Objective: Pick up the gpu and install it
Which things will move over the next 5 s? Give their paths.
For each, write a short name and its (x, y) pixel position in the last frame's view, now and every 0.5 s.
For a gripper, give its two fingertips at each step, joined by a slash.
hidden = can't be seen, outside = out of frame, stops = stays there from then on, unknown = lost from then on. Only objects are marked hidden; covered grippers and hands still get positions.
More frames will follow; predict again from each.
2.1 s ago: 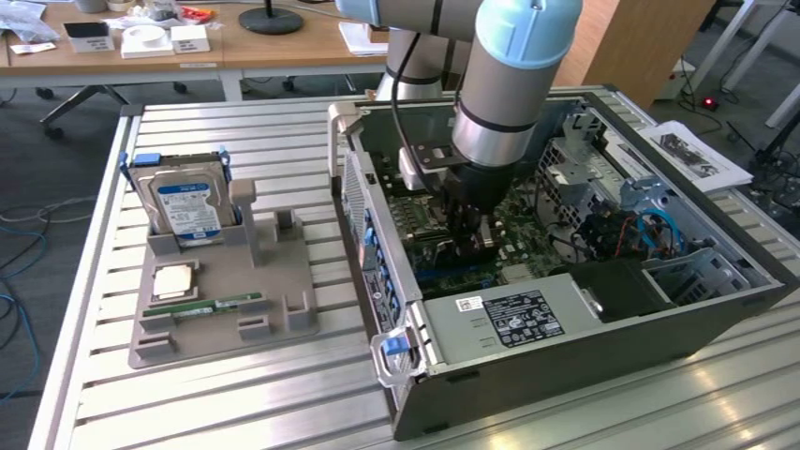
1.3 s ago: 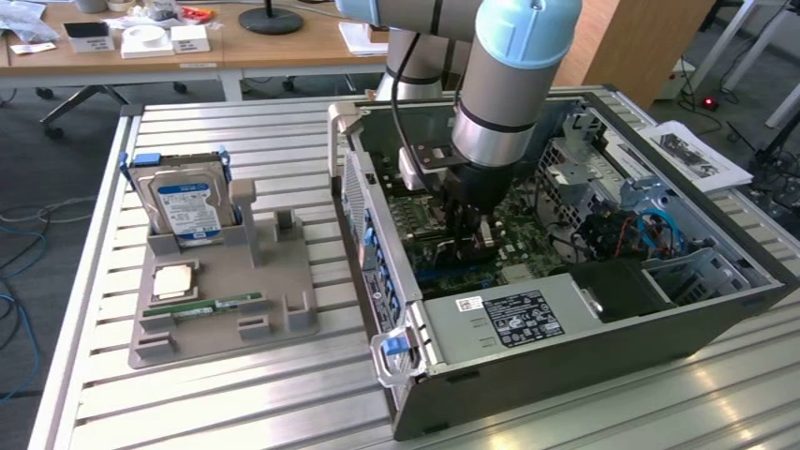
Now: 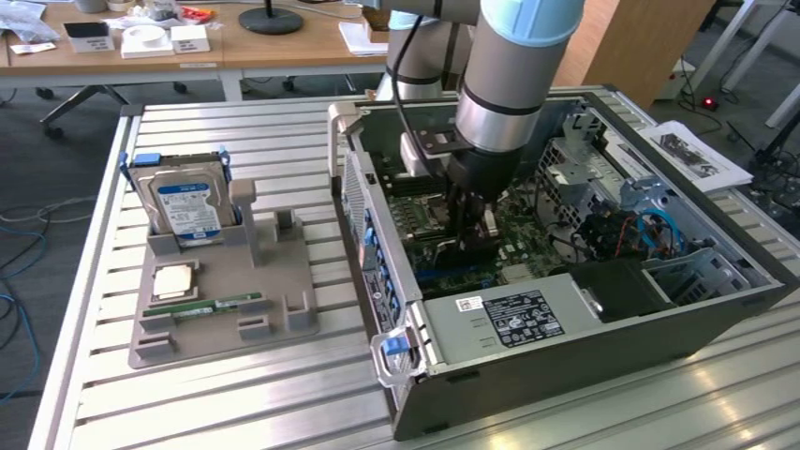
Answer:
gripper: (452, 236)/(460, 254) (454, 230)/(462, 248) (455, 225)/(463, 243) (455, 225)/(463, 243) (455, 225)/(463, 243) (456, 222)/(464, 240) (459, 214)/(467, 233) (461, 207)/(469, 225) stops

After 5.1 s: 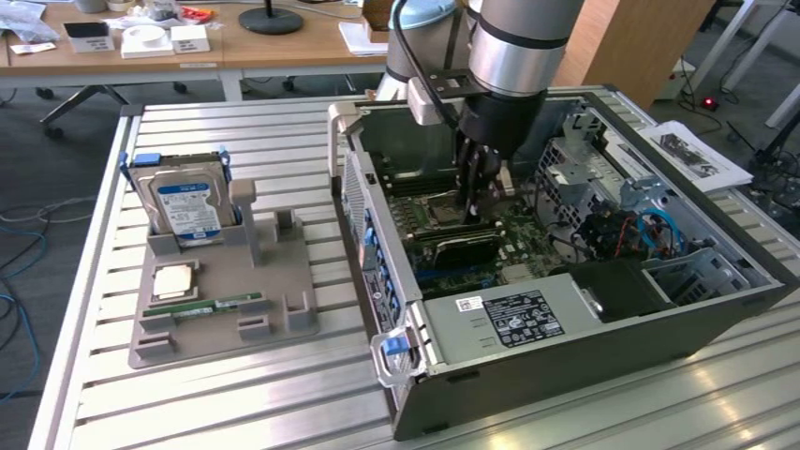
gripper: (461, 205)/(470, 223) (464, 211)/(467, 217) (465, 214)/(465, 214) (465, 214)/(465, 214) (464, 215)/(464, 215) (461, 217)/(462, 218) (461, 217)/(461, 218) (457, 217)/(457, 218) (456, 219)/(456, 220) (455, 223)/(456, 224) (453, 228)/(454, 229)

